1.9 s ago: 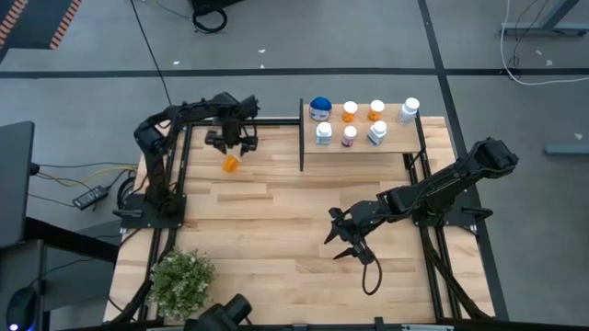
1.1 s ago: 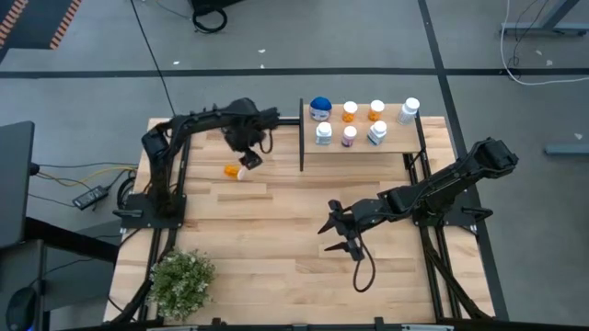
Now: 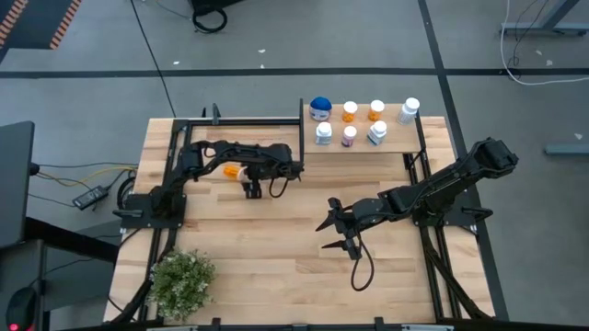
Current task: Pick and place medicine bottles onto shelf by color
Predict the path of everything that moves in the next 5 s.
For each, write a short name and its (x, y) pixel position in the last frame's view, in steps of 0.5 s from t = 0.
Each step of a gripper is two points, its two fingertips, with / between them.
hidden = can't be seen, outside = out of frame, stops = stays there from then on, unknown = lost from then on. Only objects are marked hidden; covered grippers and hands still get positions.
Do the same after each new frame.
robot's left gripper: (241, 168)/(241, 183) (238, 165)/(236, 181) (241, 167)/(239, 182) (237, 168)/(235, 183) (242, 169)/(238, 184) (240, 167)/(237, 181) (238, 168)/(235, 180) (261, 166)/(260, 174) (242, 171)/(239, 187) (240, 166)/(236, 184) (238, 162)/(235, 180)

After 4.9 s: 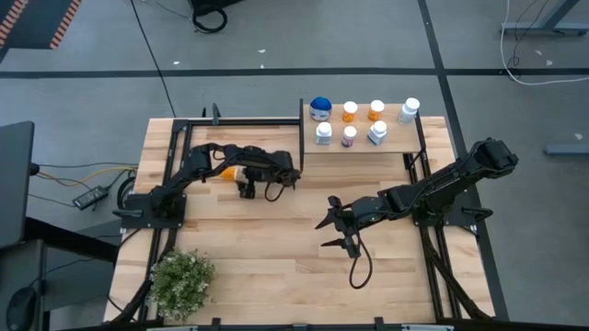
orange pill bottle with white cap: (231, 173) (231, 172) (230, 173) (230, 173) (230, 173) (238, 168) hidden hidden hidden (338, 212) (338, 215)
robot's left gripper: (239, 163)/(235, 181) (239, 165)/(237, 182) (236, 166)/(234, 181) (236, 166)/(235, 180) (236, 169)/(235, 179) (238, 165)/(238, 177) (260, 158)/(265, 168) (272, 173)/(278, 183) (306, 187)/(312, 198) (331, 202)/(336, 214) (334, 208)/(339, 219)
robot's right gripper: (321, 246)/(315, 229) (321, 246)/(315, 229) (321, 246)/(315, 229) (321, 246)/(315, 229) (321, 246)/(315, 229) (321, 246)/(315, 229) (321, 246)/(316, 230) (322, 246)/(317, 230) (350, 242)/(348, 227) (366, 249)/(364, 234) (368, 251)/(367, 236)

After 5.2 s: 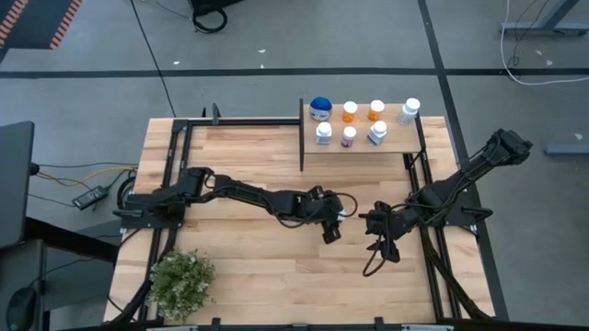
robot's left gripper: (335, 208)/(340, 220) (333, 206)/(340, 221) (336, 202)/(345, 222) (331, 206)/(337, 227) (321, 198)/(324, 218) (315, 201)/(317, 221) (315, 208)/(316, 228) stops
robot's right gripper: (368, 249)/(366, 234) (366, 246)/(365, 231) (366, 246)/(364, 231) (365, 244)/(364, 229) (357, 230)/(359, 215) (346, 222)/(347, 206) (346, 227)/(347, 208) (344, 226)/(345, 205) (338, 220)/(341, 200) stops

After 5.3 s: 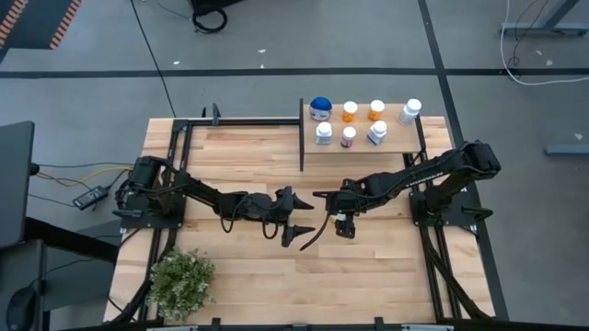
orange pill bottle with white cap: (339, 218) (339, 218) (341, 218) (340, 219) (340, 219) (338, 215) hidden hidden hidden hidden (405, 136)
robot's right gripper: (335, 224)/(338, 204) (335, 224)/(338, 204) (338, 224)/(341, 205) (336, 225)/(339, 206) (336, 224)/(339, 207) (334, 220)/(337, 205) (335, 219)/(338, 207) (348, 209)/(351, 196) (367, 177)/(375, 167) (393, 149)/(404, 142) (399, 134)/(412, 130)

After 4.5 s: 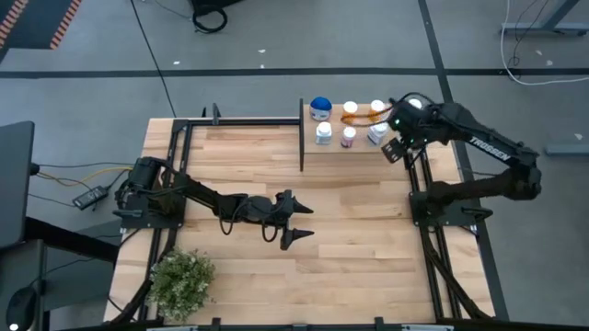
robot's left gripper: (313, 212)/(314, 233) (313, 214)/(314, 234) (313, 215)/(314, 235) (313, 215)/(314, 235) (313, 216)/(313, 236) (313, 214)/(314, 234) (300, 197)/(304, 218) (259, 190)/(259, 194) (246, 190)/(246, 190) stops
robot's right gripper: (393, 149)/(404, 142) (399, 134)/(412, 130) (403, 131)/(416, 128) (401, 133)/(414, 130) (400, 136)/(415, 132) (405, 130)/(422, 123) (399, 160)/(410, 149) (393, 174)/(399, 164) (372, 180)/(372, 175) (357, 191)/(356, 189) (360, 185)/(360, 183)

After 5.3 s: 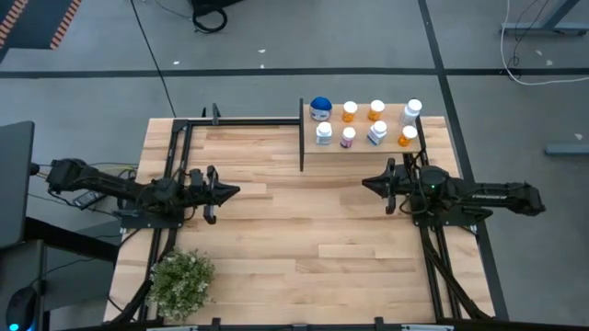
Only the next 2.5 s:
robot's left gripper: (241, 189)/(241, 189) (229, 199)/(229, 199) stops
robot's right gripper: (362, 182)/(362, 181) (361, 183)/(362, 181) (373, 166)/(372, 164) (442, 123)/(441, 121) outside outside

